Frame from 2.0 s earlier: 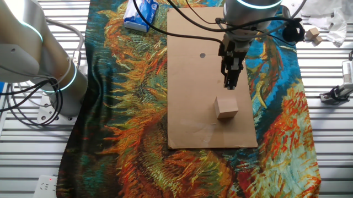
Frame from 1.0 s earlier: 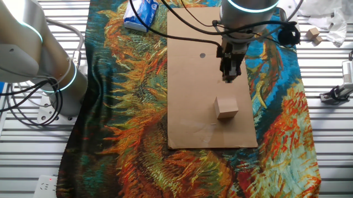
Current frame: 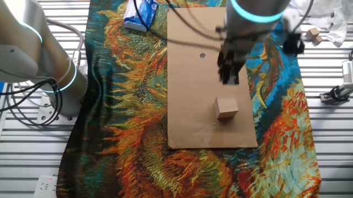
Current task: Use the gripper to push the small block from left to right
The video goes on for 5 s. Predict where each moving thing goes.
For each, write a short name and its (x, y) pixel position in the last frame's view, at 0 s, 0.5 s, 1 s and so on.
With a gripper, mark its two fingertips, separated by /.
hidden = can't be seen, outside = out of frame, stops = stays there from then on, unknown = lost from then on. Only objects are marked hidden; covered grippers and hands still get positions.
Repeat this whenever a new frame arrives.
gripper: (222, 80)/(222, 80) (218, 100)/(218, 100) (226, 107)/(226, 107) (226, 109)/(226, 109) stops

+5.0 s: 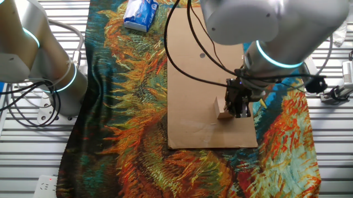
small wooden block: (226, 108) (226, 108) (226, 108) (226, 108) (226, 108) (226, 108) (226, 108) (226, 106) (226, 97) (225, 86) (223, 76)
gripper: (227, 110)/(227, 110) (226, 110)/(226, 110) (226, 113)/(226, 113) (225, 119)/(225, 119) (227, 120)/(227, 120) (226, 120)/(226, 120) (226, 119)/(226, 119) (227, 115)/(227, 115) (227, 106)/(227, 106) (229, 95)/(229, 95) (230, 83)/(230, 83)

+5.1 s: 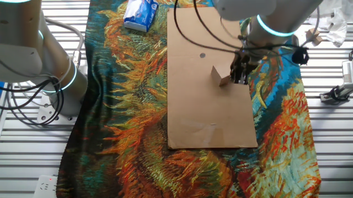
small wooden block: (223, 75) (222, 74) (222, 74) (222, 73) (221, 71) (221, 70) (221, 70) (221, 69) (221, 68) (221, 65) (221, 64)
gripper: (231, 79)/(231, 79) (226, 85)/(226, 85) (224, 87)/(224, 87) (223, 83)/(223, 83) (225, 77)/(225, 77) (223, 82)/(223, 82) (219, 84)/(219, 84) (220, 81)/(220, 81) (226, 76)/(226, 76) (232, 67)/(232, 67) (230, 70)/(230, 70)

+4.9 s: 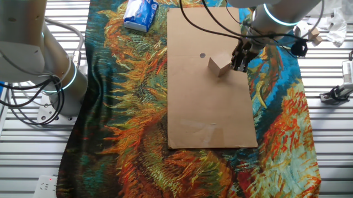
gripper: (231, 67)/(231, 67) (228, 75)/(228, 75) (228, 80)/(228, 80) (242, 83)/(242, 83) (253, 87)/(253, 87) stops

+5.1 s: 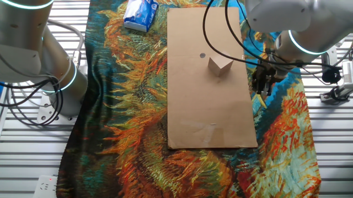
gripper: (252, 87)/(252, 87) (251, 88)/(251, 88) (252, 88)/(252, 88) (246, 89)/(246, 89) (226, 87)/(226, 87) (211, 85)/(211, 85) (214, 87)/(214, 87) (224, 86)/(224, 86) (226, 79)/(226, 79) (223, 75)/(223, 75) (217, 72)/(217, 72)

